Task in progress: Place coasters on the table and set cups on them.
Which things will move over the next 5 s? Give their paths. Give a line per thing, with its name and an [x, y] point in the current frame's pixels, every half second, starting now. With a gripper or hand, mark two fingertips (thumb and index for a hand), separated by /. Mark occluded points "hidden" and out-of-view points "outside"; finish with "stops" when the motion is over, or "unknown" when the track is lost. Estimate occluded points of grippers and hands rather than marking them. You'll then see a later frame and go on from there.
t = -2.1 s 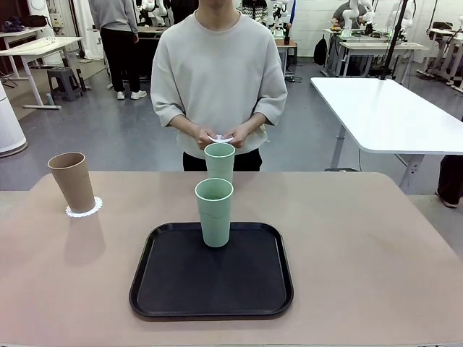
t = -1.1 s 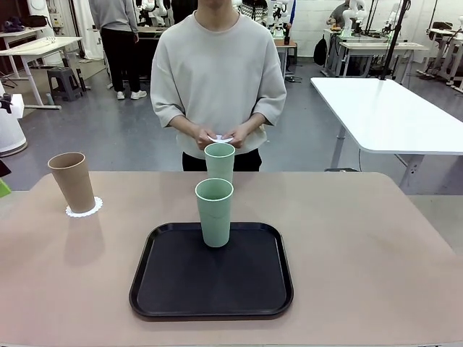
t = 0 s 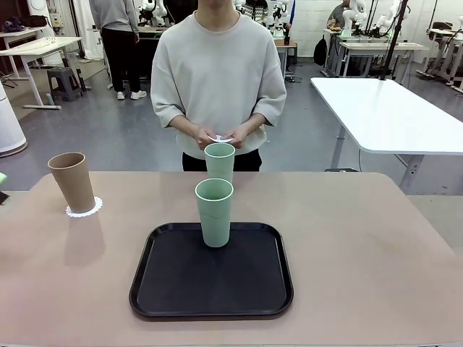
white paper coaster: [221, 139] [222, 139] [223, 139] [256, 149] [305, 177] [344, 206] stops
hand on the left: [216, 137]/[216, 142] [218, 137]/[217, 142] [218, 137]/[218, 142] [217, 140]/[216, 145] [215, 141]/[213, 146] [214, 141]/[212, 146] [217, 143]/[215, 151] [213, 146]/[212, 160] [204, 147]/[203, 162] [201, 157]/[198, 169] [199, 168]/[192, 179]
hand on the right: [222, 137]/[226, 142] [224, 137]/[227, 142] [229, 138]/[229, 143] [263, 149]/[265, 153] [311, 176]/[316, 175] [333, 195]/[342, 190] [272, 157]/[277, 164] [212, 144]/[207, 155] [194, 147]/[191, 160] [209, 157]/[209, 169] [230, 169]/[233, 179]
robot's left gripper: [2, 184]/[7, 202] outside outside stops
robot's right gripper: outside outside outside outside outside outside outside outside outside [404, 141]/[392, 120] [357, 174]/[336, 174]

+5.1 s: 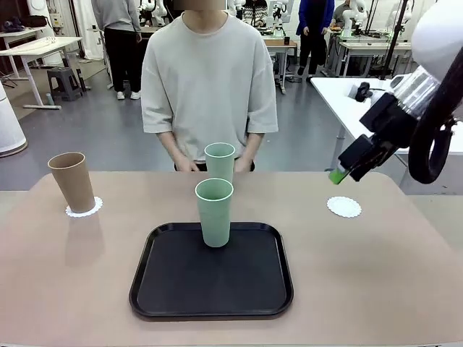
robot's right gripper: [353, 180]/[332, 182] [355, 177]/[335, 178] [306, 165]/[298, 178] [266, 156]/[275, 177] [276, 168]/[292, 189] [273, 164]/[283, 185] [260, 201]/[269, 223] [256, 203]/[266, 226] [255, 203]/[261, 226] [242, 205]/[242, 225] [233, 207]/[234, 228]

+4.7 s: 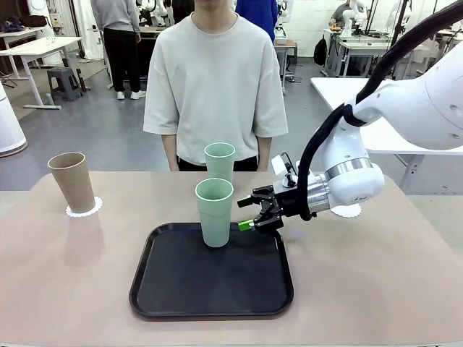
green cup: [215, 212] [215, 212] [215, 212] [211, 213] [211, 213] [212, 213] [212, 213] [210, 212] [208, 212] [215, 192] [233, 141]
robot's right gripper: [238, 206]/[238, 226] [231, 207]/[233, 228] [228, 215]/[230, 236] [223, 217]/[226, 239] [223, 217]/[226, 239] [223, 215]/[224, 237] [216, 214]/[216, 236] [212, 211]/[211, 232] [203, 221]/[203, 222] [210, 207]/[209, 225] [230, 148]/[228, 164]

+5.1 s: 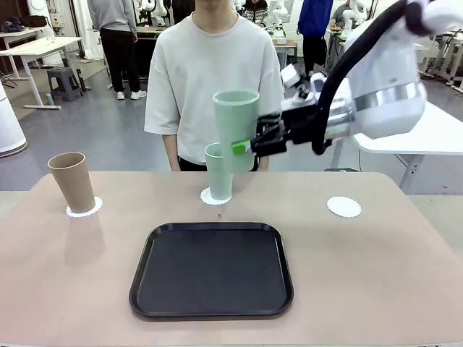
green cup: [237, 131] [242, 119] [248, 120] [332, 116] [369, 106] [366, 115] [364, 137] [363, 159] [358, 169] [354, 173] [354, 176]
robot's right gripper: [235, 136]/[233, 151] [241, 124]/[237, 139] [252, 125]/[251, 140] [340, 119]/[344, 131] [358, 108]/[362, 120] [354, 117]/[361, 129] [356, 144]/[363, 158] [353, 160]/[361, 176] [348, 172]/[355, 187] [345, 174]/[352, 189] [344, 176]/[352, 190]

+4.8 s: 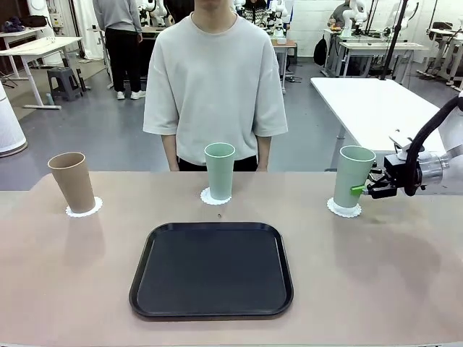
robot's right gripper: [343, 177]/[351, 191] [346, 177]/[354, 191] [346, 179]/[354, 193] [344, 181]/[351, 194] [343, 181]/[350, 195] [344, 182]/[351, 195] [344, 182]/[351, 196] [345, 182]/[353, 197] [345, 182]/[354, 197] [349, 182]/[358, 196] [354, 181]/[363, 194]

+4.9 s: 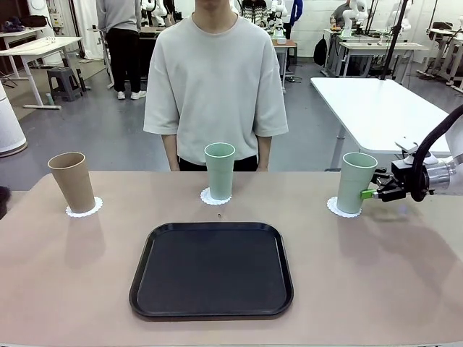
robot's right gripper: [353, 181]/[362, 195] [356, 180]/[364, 193] [355, 180]/[364, 193] [355, 182]/[364, 194] [358, 184]/[368, 196] [374, 187]/[382, 199] [403, 174]/[415, 189] [400, 140]/[392, 150] [388, 141]/[369, 146] [390, 138]/[372, 143] [391, 138]/[372, 143]

